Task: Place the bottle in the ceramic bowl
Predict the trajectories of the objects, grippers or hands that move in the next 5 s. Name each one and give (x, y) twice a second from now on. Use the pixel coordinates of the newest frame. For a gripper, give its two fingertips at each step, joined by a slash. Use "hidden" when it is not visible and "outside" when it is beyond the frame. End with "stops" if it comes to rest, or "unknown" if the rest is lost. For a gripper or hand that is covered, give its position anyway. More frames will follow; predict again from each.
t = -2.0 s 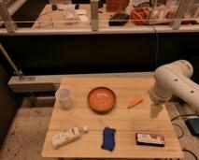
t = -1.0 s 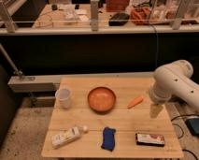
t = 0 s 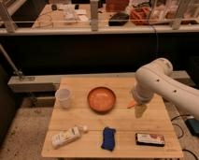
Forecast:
robot's right gripper: (137, 115)/(130, 92) (129, 116)/(120, 93) (120, 117)/(110, 95) (112, 119)/(101, 98) (109, 121)/(98, 101) (103, 124)/(91, 104) (96, 128)/(83, 109) (90, 130)/(76, 113) (88, 133)/(73, 117) (86, 135)/(70, 120) (84, 137)/(67, 123)

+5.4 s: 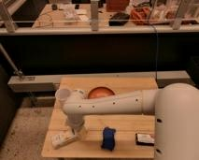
white plastic bottle: (68, 137) (68, 137) (68, 137) (68, 137) (67, 139) (66, 138) (67, 133) (70, 124) (74, 118) (81, 109) (87, 103)
robot's right gripper: (83, 137)/(66, 124) (83, 137)/(65, 125) (82, 137)/(63, 127) (79, 137)/(64, 129) (73, 134)/(70, 133) (72, 131)/(71, 131) (74, 124)/(72, 123) (78, 116)/(76, 115) (84, 109)/(83, 108) (88, 104)/(87, 103) (94, 99)/(93, 98)

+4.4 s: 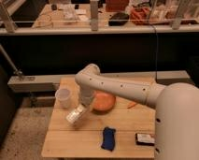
white plastic bottle: (80, 111) (86, 104) (89, 101) (90, 99) (92, 97) (93, 96) (93, 95) (94, 95) (94, 94) (95, 95) (97, 96)
robot's right gripper: (87, 106)/(86, 105) (93, 100)/(92, 99) (95, 97)/(94, 96) (97, 96)/(96, 95) (98, 95)/(97, 94) (98, 94)/(98, 93) (99, 93)/(98, 92) (101, 94)/(98, 91) (103, 95)/(97, 88) (107, 97)/(94, 84) (107, 96)/(95, 83)

